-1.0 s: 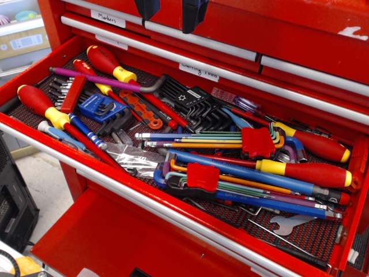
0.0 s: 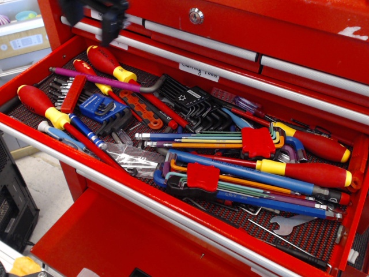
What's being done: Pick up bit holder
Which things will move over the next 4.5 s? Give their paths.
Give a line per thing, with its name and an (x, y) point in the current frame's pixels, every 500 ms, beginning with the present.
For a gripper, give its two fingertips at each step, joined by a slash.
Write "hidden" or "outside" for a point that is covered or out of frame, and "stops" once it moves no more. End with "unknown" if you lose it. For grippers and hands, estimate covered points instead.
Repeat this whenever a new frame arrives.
black robot gripper: (73, 25)/(105, 46) (50, 47)/(79, 63) (50, 70)/(76, 82) (56, 81)/(80, 89) (57, 82)/(80, 90) (57, 83)/(80, 91) (56, 85)/(80, 91) (62, 89)/(88, 99) (61, 89)/(85, 98) (61, 87)/(80, 96)

